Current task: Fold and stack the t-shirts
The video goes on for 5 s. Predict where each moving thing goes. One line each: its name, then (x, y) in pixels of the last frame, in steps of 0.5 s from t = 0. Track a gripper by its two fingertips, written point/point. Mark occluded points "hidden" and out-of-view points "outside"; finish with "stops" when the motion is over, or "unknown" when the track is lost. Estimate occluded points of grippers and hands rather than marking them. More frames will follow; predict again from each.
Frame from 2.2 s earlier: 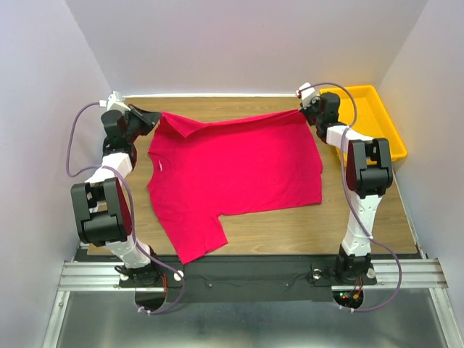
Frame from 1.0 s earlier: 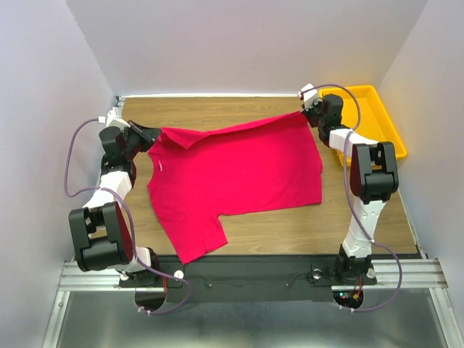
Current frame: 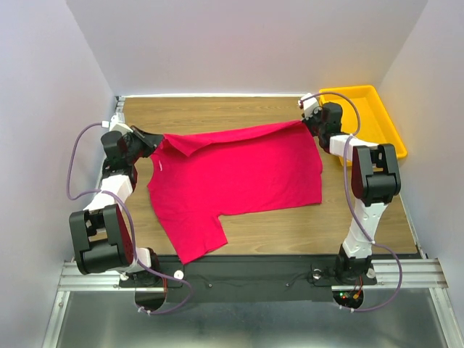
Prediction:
left gripper: (164, 136)/(162, 138) (167, 139)/(166, 142) (170, 142)/(169, 145) (171, 144)/(169, 147) (172, 148)/(170, 151) (172, 151)/(171, 154) (172, 151)/(170, 154) (171, 149)/(170, 152) (171, 145)/(170, 148) (173, 141)/(171, 144) (173, 141)/(171, 144)
right gripper: (302, 120)/(303, 123) (298, 118)/(306, 131) (293, 125)/(302, 136) (288, 137)/(299, 144) (286, 143)/(299, 149) (286, 146)/(299, 151) (259, 158)/(274, 162) (227, 171)/(243, 172) (203, 171)/(219, 172) (191, 168)/(204, 169) (187, 165)/(199, 167)

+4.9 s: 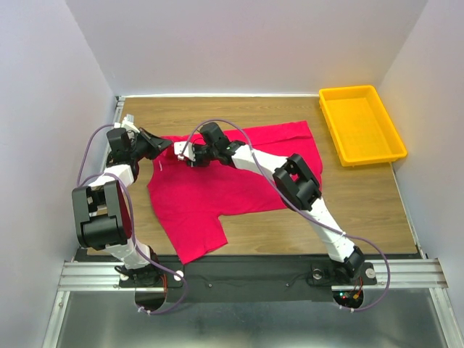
left gripper: (173, 141)/(171, 144) (173, 141)/(171, 144) (173, 141)/(171, 144) (173, 141)/(171, 144) (175, 147)/(174, 149) (179, 158)/(177, 160) (182, 167)/(181, 170) (183, 171)/(182, 174) (184, 174)/(183, 176) (182, 169)/(178, 174) (175, 153)/(165, 161)
right gripper: (187, 165)/(199, 167) (187, 167)/(197, 167) (189, 167)/(196, 167) (193, 166)/(196, 167) (200, 170)/(203, 170) (205, 172)/(208, 172) (210, 168)/(212, 168) (211, 168)/(214, 168) (212, 168)/(215, 168) (214, 165)/(220, 166) (241, 149)/(254, 153)

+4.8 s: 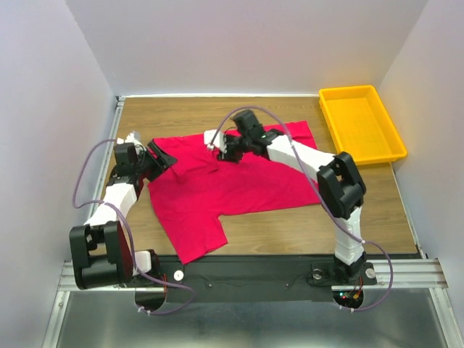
left gripper: (178, 159)/(169, 168) (168, 138)/(158, 147) (160, 134)/(151, 143) (158, 142)/(154, 146) (156, 137)/(153, 140) (156, 136)/(151, 142) (156, 139)/(148, 149) (164, 158)/(156, 168) (165, 163)/(158, 172) (166, 165)/(159, 174) (172, 169)/(164, 178)
right gripper: (218, 159)/(231, 162) (288, 128)/(300, 135) (290, 141)/(303, 145) (292, 141)/(305, 144) (297, 144)/(309, 147) (286, 148)/(298, 151) (229, 162)/(244, 159) (216, 163)/(230, 161) (210, 167)/(222, 165) (211, 168)/(219, 167) (219, 163)/(227, 163)

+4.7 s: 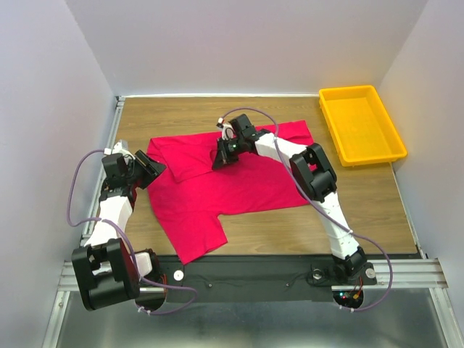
left gripper: (167, 166)/(159, 175) (176, 171)/(167, 179) (185, 177)/(176, 184) (183, 172)/(175, 179) (182, 171)/(175, 178) (183, 173)/(177, 178) (183, 174)/(180, 178) (183, 175)/(179, 179) (175, 169)/(169, 175) stops
right gripper: (212, 169)/(218, 168) (224, 160)/(234, 160) (235, 150)/(251, 152) (249, 153)/(265, 154) (252, 154)/(267, 155) (253, 153)/(269, 154) (255, 152)/(271, 153) (255, 152)/(271, 152) (258, 153)/(274, 155) (262, 156)/(278, 159) (259, 160)/(276, 161)

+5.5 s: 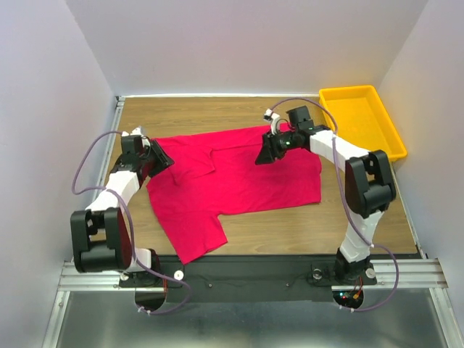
left gripper: (174, 162)/(167, 167) (167, 159)/(163, 170) (165, 160)/(162, 173) (165, 160)/(162, 173) (166, 160)/(163, 173) (176, 172)/(169, 183) (186, 187)/(174, 196) (187, 194)/(176, 203) stops
right gripper: (255, 164)/(272, 162) (224, 170)/(238, 166) (213, 171)/(225, 167) (213, 170)/(220, 168) (213, 170)/(224, 168) (265, 181)/(276, 184) (316, 199)/(326, 205) (320, 209)/(331, 211) (315, 190)/(322, 191) (290, 181)/(296, 182) (280, 176)/(289, 177)

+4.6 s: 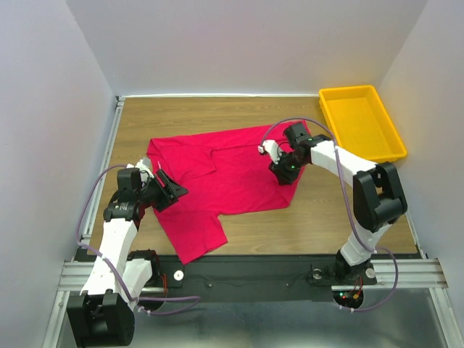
left gripper: (188, 191)/(177, 201) (189, 191)/(178, 201) (189, 191)/(178, 201) (189, 191)/(178, 201) (189, 191)/(178, 201) (189, 192)/(178, 202) (190, 188)/(178, 197) (204, 182)/(187, 196) (213, 195)/(199, 205) (208, 244)/(208, 234) (204, 262)/(205, 251)
right gripper: (278, 182)/(286, 184) (281, 173)/(291, 174) (263, 178)/(273, 175) (264, 176)/(272, 174) (267, 173)/(270, 173) (266, 175)/(270, 174) (266, 173)/(270, 173) (279, 172)/(283, 172) (289, 172)/(292, 172) stops

